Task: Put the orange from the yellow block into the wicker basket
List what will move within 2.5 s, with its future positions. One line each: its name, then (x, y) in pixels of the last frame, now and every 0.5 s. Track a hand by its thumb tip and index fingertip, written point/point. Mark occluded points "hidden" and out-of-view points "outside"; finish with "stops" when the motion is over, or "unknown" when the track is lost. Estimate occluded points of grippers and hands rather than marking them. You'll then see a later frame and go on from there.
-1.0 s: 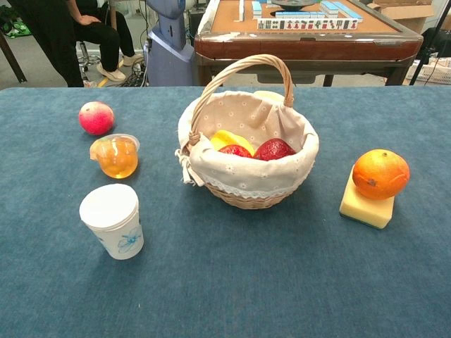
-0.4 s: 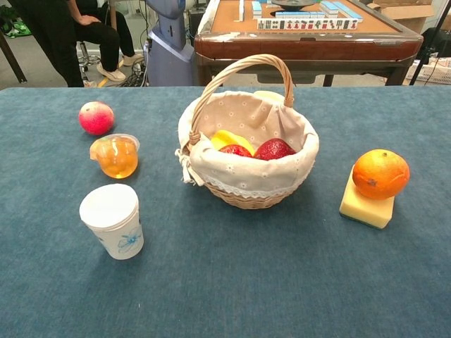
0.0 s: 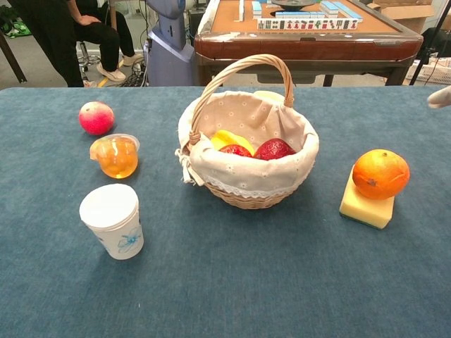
orange: (381, 174) (381, 174) (380, 151) (346, 113) (283, 118) (252, 122)
robot hand: (450, 165)/(429, 101) (407, 195)/(362, 134) (397, 169)/(361, 125) (367, 127)/(331, 69) (358, 117)/(319, 43) (382, 111)/(344, 32)

